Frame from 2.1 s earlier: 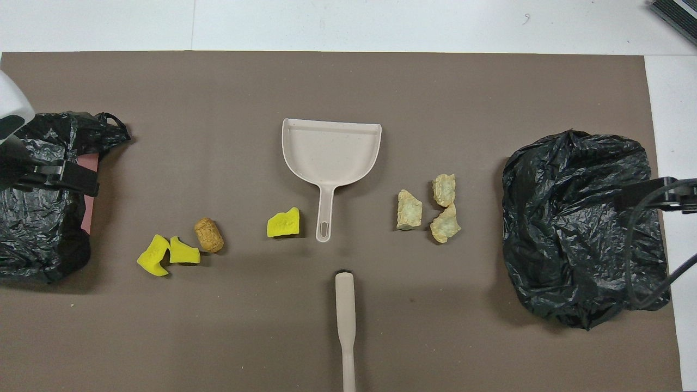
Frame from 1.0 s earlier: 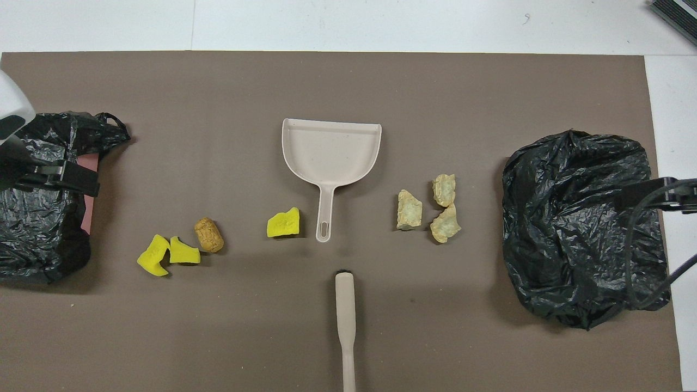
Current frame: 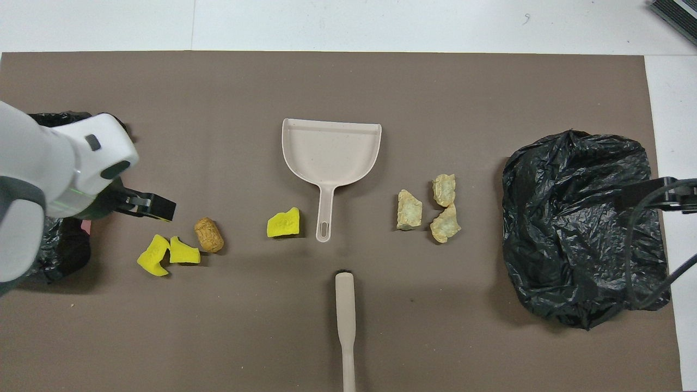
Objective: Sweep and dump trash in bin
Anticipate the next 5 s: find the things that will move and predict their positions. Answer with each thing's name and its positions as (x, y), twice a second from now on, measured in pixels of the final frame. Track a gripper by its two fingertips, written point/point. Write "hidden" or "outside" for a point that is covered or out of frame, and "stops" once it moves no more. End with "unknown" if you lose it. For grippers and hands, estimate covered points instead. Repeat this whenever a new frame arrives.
beige hand brush: (346, 330) (346, 330) (346, 330) (346, 330) (344, 330) (323, 326) (261, 299) (184, 270) (139, 274) (134, 284) (148, 284)
curved yellow sponge piece: (154, 256) (154, 256) (154, 256) (154, 256) (154, 256) (154, 256) (154, 256) (154, 256) (154, 256) (159, 252) (169, 246)
robot's left gripper: (221, 246)/(173, 236) (292, 290)/(249, 282) (338, 333)/(296, 327) (362, 364)/(320, 359) (354, 362)/(334, 360) (320, 354)/(308, 354) (267, 316)/(254, 318) (194, 284)/(182, 289) (135, 300)/(122, 306) (153, 306)/(140, 311) (163, 298)/(151, 302)
robot's right gripper: (679, 206)/(617, 203) (679, 206)/(617, 203) (679, 206)/(617, 203) (679, 206)/(617, 203) (679, 206)/(617, 203) (679, 206)/(617, 203) (679, 206)/(617, 203) (680, 210)/(617, 208) (558, 182)/(500, 185) (383, 195)/(338, 191) (346, 206)/(304, 203)

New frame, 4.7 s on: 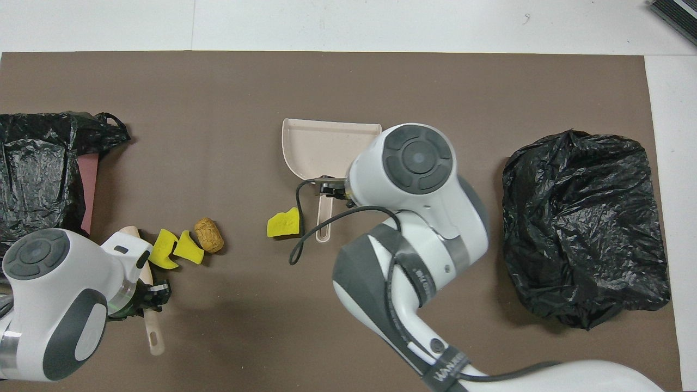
beige dustpan: (330, 163) (330, 163) (331, 164) (333, 158) (338, 148) (351, 197) (352, 204) (349, 225) (346, 241) (344, 238) (340, 236)
beige hand brush: (143, 287) (152, 280) (157, 279) (161, 278) (166, 277) (193, 272) (198, 272) (255, 284) (306, 295) (262, 251) (240, 225)
curved yellow sponge piece: (163, 249) (174, 242) (182, 240) (187, 240) (191, 239) (216, 232) (221, 232) (273, 245) (325, 259) (335, 262) (328, 260)
small yellow sponge piece: (188, 248) (194, 246) (201, 245) (207, 244) (211, 243) (235, 235) (239, 234) (291, 243) (339, 250) (350, 250) (346, 249)
wide yellow sponge piece: (284, 223) (284, 223) (284, 223) (284, 223) (284, 223) (284, 223) (285, 223) (308, 224) (333, 223) (343, 219) (341, 217)
brown bread nugget: (209, 235) (209, 235) (216, 233) (222, 231) (226, 230) (248, 222) (252, 221) (268, 210) (281, 202) stops
robot's left gripper: (161, 301)/(149, 305) (165, 297)/(153, 300) (166, 298)/(154, 300) (169, 298)/(157, 300) (181, 296)/(170, 297) (206, 290)/(195, 292) (226, 290)/(215, 292) (277, 305)/(267, 306) (322, 319)/(310, 319) (256, 266)/(244, 267) (250, 249)/(240, 248)
robot's right gripper: (354, 200)/(311, 195) (346, 208)/(307, 205) (345, 214)/(314, 212) (342, 205)/(328, 205) (405, 193)/(393, 203) (419, 208)/(416, 222) (412, 228)/(411, 242) (405, 235)/(405, 248) (405, 235)/(404, 249) (405, 235)/(403, 249) (398, 241)/(395, 255)

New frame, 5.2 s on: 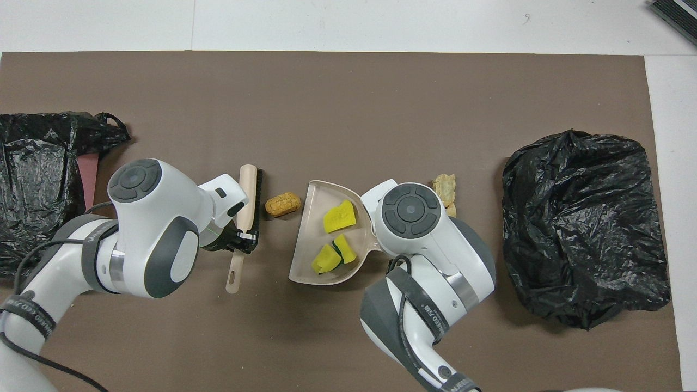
beige dustpan: (338, 235) (337, 235) (337, 235) (428, 195) (573, 202) (664, 233) (696, 253) (695, 257) (692, 256) (688, 261) (678, 256)
beige hand brush: (243, 224) (248, 226) (256, 228) (202, 225) (200, 231) (232, 256) (278, 291) (304, 317) stops
curved yellow sponge piece: (326, 259) (324, 259) (324, 259) (407, 224) (543, 236) (630, 267) (652, 286) (640, 288) (611, 273) stops
small yellow sponge piece: (344, 248) (344, 250) (345, 252) (433, 222) (574, 234) (659, 261) (677, 274) (654, 270) (624, 255) stops
wide yellow sponge piece: (340, 217) (342, 218) (349, 220) (447, 181) (585, 191) (666, 217) (684, 232) (665, 234) (659, 231) (627, 233) (632, 232)
brown bread nugget: (283, 204) (295, 205) (324, 208) (419, 164) (549, 177) (629, 210) (647, 231) (612, 238) (587, 239) stops
robot's left gripper: (264, 258)/(254, 256) (286, 269)/(276, 266) (235, 243)/(224, 243) (209, 247)/(197, 249) (209, 253)/(197, 256) (241, 271)/(230, 273) (292, 316)/(281, 318) (315, 339)/(304, 341) (320, 322)/(288, 329) (284, 265)/(244, 277) (227, 226)/(181, 232)
robot's right gripper: (398, 241)/(395, 255) (398, 241)/(395, 255) (404, 234)/(401, 247) (503, 217)/(497, 232) (662, 228)/(657, 244) outside outside outside outside outside outside

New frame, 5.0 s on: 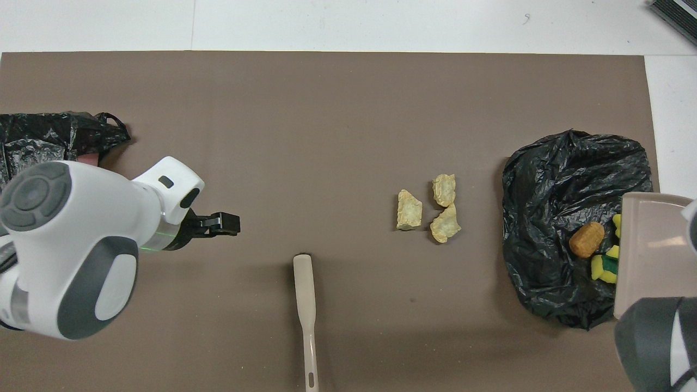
beige dustpan: (686, 259) (576, 222) (453, 176) (368, 156) (307, 156) (296, 157) (300, 160) (300, 160) (300, 160) (299, 160) (290, 159)
robot's left gripper: (232, 229)/(187, 236) (182, 196)/(131, 196) (145, 179)/(89, 175) (136, 159)/(80, 156) (134, 159)/(78, 156) (135, 160)/(79, 157) (141, 158)/(86, 155) (208, 148)/(159, 147) (286, 166)/(243, 171) (309, 200)/(276, 203) (292, 200)/(279, 200)
robot's right gripper: outside (647, 267)/(631, 281) (481, 242)/(463, 247) (351, 213)/(335, 213) (302, 209)/(287, 209) (303, 206)/(290, 205) (323, 208)/(287, 209) (331, 282)/(283, 287) (336, 343)/(293, 352) (328, 341)/(287, 352) (326, 344)/(289, 354)

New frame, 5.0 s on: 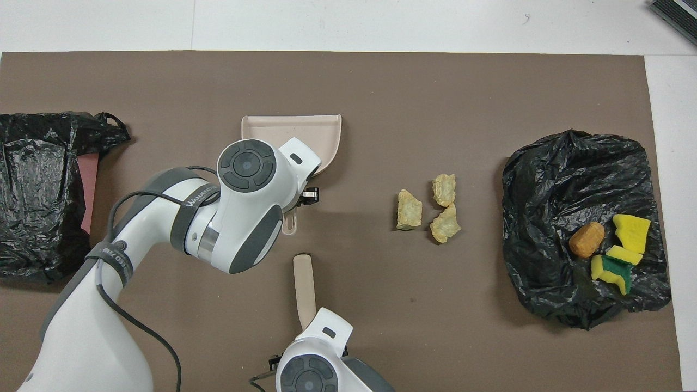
beige dustpan: (291, 160) (276, 150) (210, 138) (197, 157) (256, 192) (291, 215) (311, 230) (312, 231) (286, 213) (241, 189) (172, 174)
beige hand brush: (307, 317) (307, 317) (312, 306) (384, 249) (466, 219) (467, 226) (411, 244) (366, 257) (366, 263) (353, 299) (345, 319)
pale pastry chunk: (408, 210) (408, 210) (408, 210) (408, 210) (408, 210) (408, 210) (364, 228) (321, 242) (284, 231) (237, 208) (170, 194)
pale pastry chunk: (443, 189) (443, 189) (443, 189) (443, 189) (443, 189) (439, 190) (383, 207) (337, 219) (300, 205) (257, 180) (191, 163)
pale pastry chunk: (444, 224) (444, 224) (444, 224) (444, 224) (444, 224) (443, 224) (390, 243) (344, 254) (310, 241) (267, 220) (201, 207)
robot's left gripper: (295, 200)/(281, 201) (234, 180)/(219, 178) (169, 186)/(156, 179) (139, 194)/(130, 182) (186, 200)/(185, 186) (229, 220)/(229, 205) (254, 246)/(253, 232) (257, 248)/(255, 235) (227, 229)/(225, 215) (178, 205)/(177, 190) (98, 187)/(98, 170)
robot's right gripper: (326, 344)/(289, 354) (315, 346)/(304, 349) (324, 332)/(313, 334) (396, 275)/(384, 276) (481, 244)/(469, 245) (482, 253)/(470, 255) (425, 268)/(415, 270) (372, 291)/(361, 295) (387, 294)/(375, 297) (353, 341)/(340, 342) (353, 356)/(342, 357)

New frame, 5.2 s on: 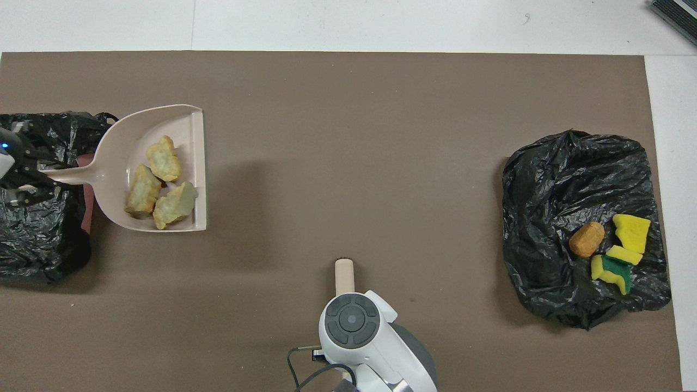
beige dustpan: (144, 170) (42, 177) (4, 183) hidden hidden (3, 177) (42, 173) (106, 165) (191, 174) (263, 161) (317, 169)
pale pastry chunk: (143, 191) (36, 196) hidden (14, 203) (7, 203) hidden hidden (3, 204) hidden hidden (3, 204)
pale pastry chunk: (163, 159) (53, 164) hidden (40, 164) (40, 164) (40, 164) hidden hidden hidden (40, 164) (40, 164)
pale pastry chunk: (174, 205) (62, 213) (7, 215) (23, 218) (42, 222) (46, 223) (46, 223) (46, 223) hidden hidden (46, 223)
robot's left gripper: (64, 185)/(65, 169) outside outside outside outside outside outside (39, 213)/(24, 200) (155, 237)/(138, 230) (253, 219)/(236, 216) (321, 217)/(307, 217)
robot's right gripper: (353, 356)/(341, 357) (350, 357)/(338, 357) (361, 330)/(320, 336) (434, 232)/(390, 229) (572, 161)/(523, 154) outside/(636, 170) outside/(658, 196) outside/(634, 201) stops

